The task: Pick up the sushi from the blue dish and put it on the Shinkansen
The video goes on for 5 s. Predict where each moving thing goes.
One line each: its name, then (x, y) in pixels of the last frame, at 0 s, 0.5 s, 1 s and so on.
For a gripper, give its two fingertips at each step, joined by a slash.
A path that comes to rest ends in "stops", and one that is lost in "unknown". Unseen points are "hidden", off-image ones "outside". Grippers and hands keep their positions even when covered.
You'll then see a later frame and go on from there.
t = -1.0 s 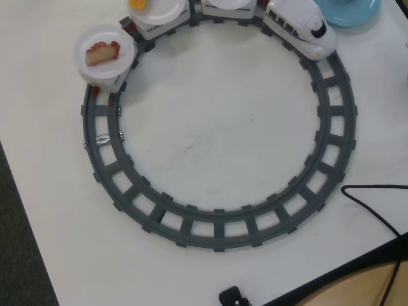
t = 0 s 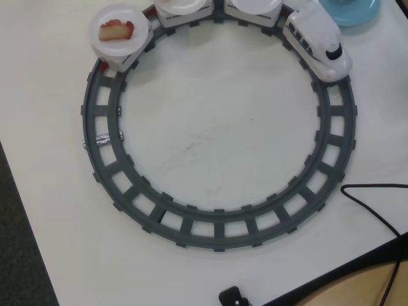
white Shinkansen locomotive: (317, 41) (324, 51) (330, 62) (334, 75) (338, 87) (340, 100) (343, 113) (342, 126) (341, 132) (340, 139) (335, 151)
train car with white plate: (254, 0) (266, 3) (279, 8) (290, 14) (300, 20) (309, 28) (319, 37) (326, 46) (329, 52) (333, 59) (339, 71)
train car with white plate: (183, 0) (195, 0) (208, 0) (220, 0) (232, 0) (244, 0) (256, 0) (268, 3) (275, 6) (282, 9) (293, 16)
train car with white plate: (120, 36) (130, 28) (139, 19) (150, 12) (162, 6) (174, 3) (186, 1) (197, 0) (204, 0) (211, 0) (224, 0)
red and beige sushi: (116, 31) (125, 20) (134, 11) (144, 5) (153, 0) hidden hidden hidden hidden hidden hidden
robot gripper: outside outside outside outside outside outside (372, 31)/(379, 42) (349, 46)/(356, 58) (335, 54)/(342, 66) (334, 52)/(344, 67) (337, 54)/(348, 71)

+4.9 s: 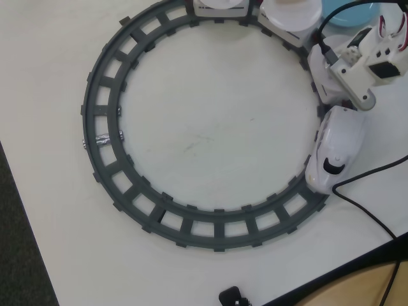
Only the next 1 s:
white Shinkansen locomotive: (336, 149) (330, 161) (325, 172)
train car with white plate: (339, 68) (342, 80) (345, 93)
train car with white plate: (291, 15) (301, 22) (310, 29)
train car with white plate: (222, 0) (233, 0) (245, 0)

